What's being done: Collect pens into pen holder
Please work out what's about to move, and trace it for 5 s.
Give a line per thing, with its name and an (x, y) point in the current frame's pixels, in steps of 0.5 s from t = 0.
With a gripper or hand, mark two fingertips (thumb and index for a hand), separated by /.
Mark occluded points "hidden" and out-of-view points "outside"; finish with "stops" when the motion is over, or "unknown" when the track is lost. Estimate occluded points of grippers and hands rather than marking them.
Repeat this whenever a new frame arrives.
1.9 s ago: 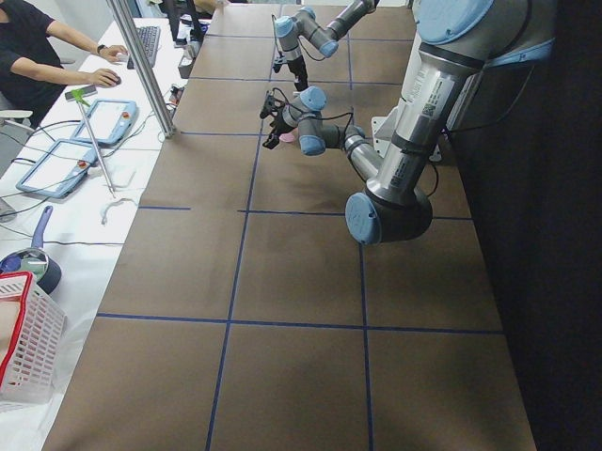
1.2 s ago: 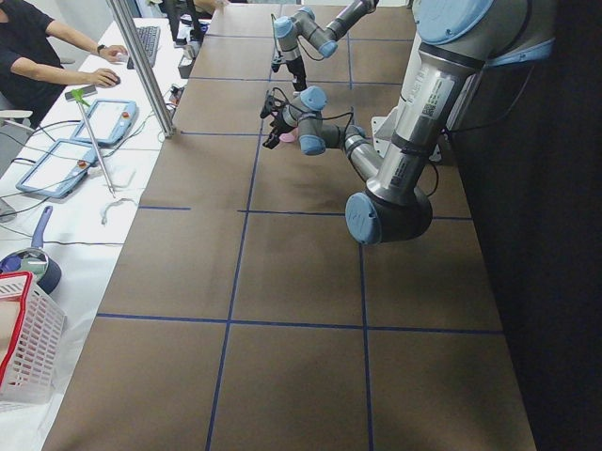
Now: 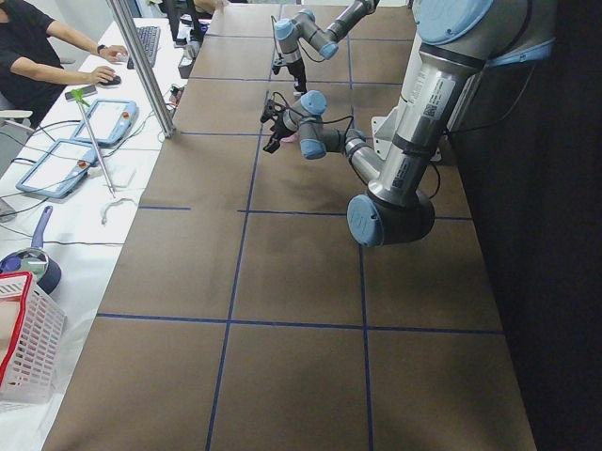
purple pen: (304, 95) (302, 91) (297, 88) (291, 86) (287, 90) (286, 91) (286, 92) (285, 96) (285, 100) (286, 105) (286, 114)
hand on the left: (110, 74)/(117, 75) (120, 63)/(126, 64) (125, 59)/(132, 61) (126, 59)/(134, 62) (126, 59)/(134, 63) (119, 66)/(126, 69) (110, 73)/(118, 76) stops
robot's right gripper: (305, 98)/(305, 96) (302, 95)/(303, 93) (294, 89)/(295, 88) (285, 86)/(286, 84) (283, 90)/(284, 89) (282, 91)/(283, 89) (284, 92)/(285, 91) (284, 97)/(284, 95) (283, 101)/(284, 99) (283, 103)/(285, 99) (283, 99)/(287, 90)

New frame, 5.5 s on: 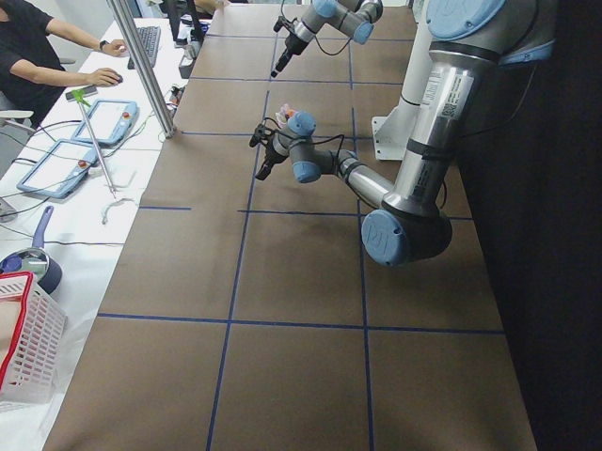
robot's left gripper: (257, 177)/(266, 160) (239, 213)/(251, 194) (214, 248)/(232, 226) (215, 282)/(232, 255) (235, 307)/(250, 274) (276, 315)/(284, 280) (298, 322)/(304, 287) stops
robot's right gripper: (272, 78)/(276, 70) (264, 47)/(267, 39) (267, 22)/(267, 13) (276, 13)/(275, 3) (287, 12)/(285, 4) (294, 13)/(292, 5) (298, 14)/(296, 6) (304, 13)/(302, 5) (311, 13)/(310, 6) (310, 10)/(309, 3) (309, 6)/outside

